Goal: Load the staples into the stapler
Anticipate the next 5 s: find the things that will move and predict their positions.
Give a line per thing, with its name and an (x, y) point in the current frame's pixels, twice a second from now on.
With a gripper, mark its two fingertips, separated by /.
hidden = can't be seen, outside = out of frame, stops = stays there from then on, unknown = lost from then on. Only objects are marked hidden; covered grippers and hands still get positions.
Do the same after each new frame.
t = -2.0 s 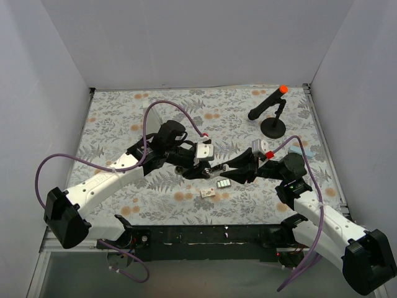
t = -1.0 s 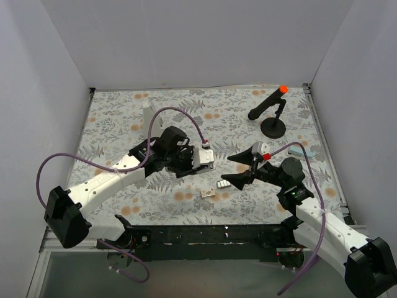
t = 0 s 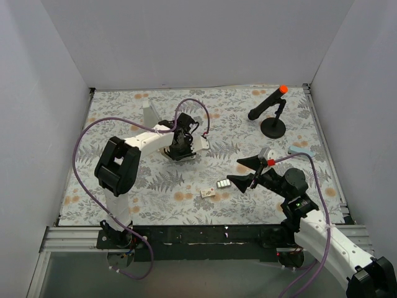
light blue stapler: (301, 152) (301, 152) (301, 152) (301, 152) (301, 152) (301, 152) (301, 152) (300, 152) (271, 149) (242, 147) (215, 162)
robot's left gripper: (178, 156)/(178, 160) (177, 155)/(178, 160) (180, 140)/(184, 156) (167, 122)/(187, 138) (148, 133)/(171, 142) (142, 134)/(166, 143) (143, 134)/(166, 143) (144, 135)/(167, 143) (145, 135)/(168, 144) (148, 136)/(171, 146) (153, 138)/(174, 149)
robot's right gripper: (227, 175)/(237, 160) (226, 177)/(235, 162) (226, 176)/(236, 161) (240, 155)/(259, 150) (281, 137)/(301, 140) (292, 142)/(311, 150) (293, 144)/(309, 155) (293, 151)/(302, 158) (281, 153)/(288, 155) (240, 153)/(245, 150) (220, 167)/(221, 161)

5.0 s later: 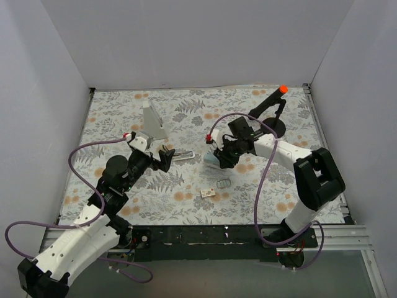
light blue stapler: (215, 161) (207, 169) (207, 169) (207, 169) (207, 169) (207, 169) (207, 169) (205, 164) (203, 157) (204, 160) (206, 160)
robot's left gripper: (153, 138)/(174, 149) (158, 140)/(179, 152) (166, 145)/(184, 158) (183, 143)/(195, 162) (207, 154)/(210, 175) (216, 159)/(216, 174) (217, 167)/(217, 175) (217, 167)/(217, 173) (212, 154)/(212, 161) stops
robot's right gripper: (220, 167)/(222, 161) (213, 173)/(213, 167) (211, 174)/(211, 166) (217, 171)/(225, 154) (238, 160)/(255, 150) (242, 156)/(260, 148) (243, 156)/(261, 148) (237, 161)/(254, 151) (218, 170)/(228, 148) (212, 173)/(214, 151) (210, 169)/(211, 157)

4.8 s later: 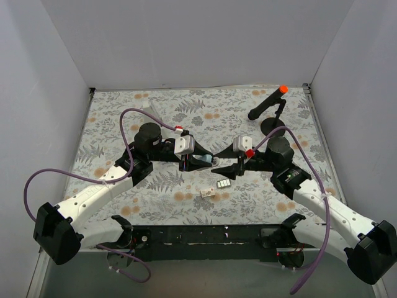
light blue stapler: (206, 160) (207, 160) (209, 156) (212, 151) (208, 150) (202, 160) (201, 164) (201, 165) (197, 166) (185, 172) (180, 179)
robot's left gripper: (212, 156)/(212, 164) (212, 157)/(212, 165) (196, 151)/(196, 159) (178, 151)/(180, 158) (165, 134)/(170, 139) (180, 126)/(186, 147) (206, 151)/(206, 170) (211, 161)/(211, 170) (209, 162)/(209, 168) (189, 170)/(190, 176) (183, 179)/(183, 184)
robot's right gripper: (211, 170)/(212, 157) (210, 167)/(210, 158) (213, 164)/(214, 156) (225, 164)/(227, 156) (228, 155)/(231, 147) (220, 163)/(222, 156) (219, 166)/(220, 158) (218, 166)/(220, 158) (218, 166)/(219, 158) (221, 174)/(228, 156) (225, 173)/(234, 157)

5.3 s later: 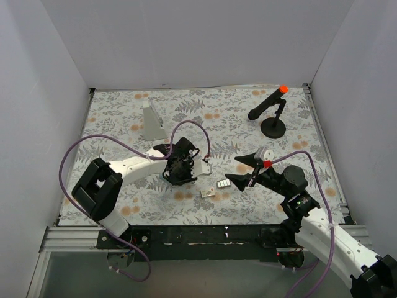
robot's left gripper: (181, 180)/(181, 185) (182, 185)/(182, 189) (184, 176)/(184, 191) (180, 146)/(194, 168) (139, 140)/(164, 144) (124, 143)/(150, 143) (124, 143)/(149, 143) (126, 143)/(151, 144) stops
robot's right gripper: (225, 173)/(234, 158) (225, 175)/(234, 160) (224, 177)/(235, 160) (226, 171)/(239, 158) (217, 169)/(233, 163) (220, 178)/(226, 177) (218, 180)/(222, 179) (219, 181)/(223, 180) (220, 184)/(224, 182) (219, 184)/(221, 183) (216, 185)/(221, 184)

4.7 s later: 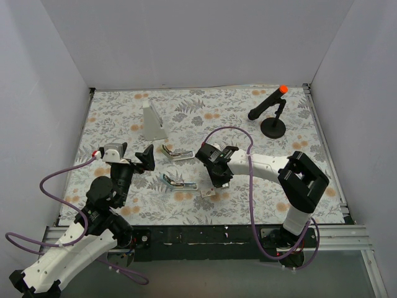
robot's right gripper: (218, 185)/(221, 184) (216, 185)/(222, 183) (217, 185)/(219, 184) (218, 184)/(220, 183) (217, 179)/(219, 178) (202, 173)/(203, 172) (187, 178)/(188, 176) (185, 184)/(185, 182) stops

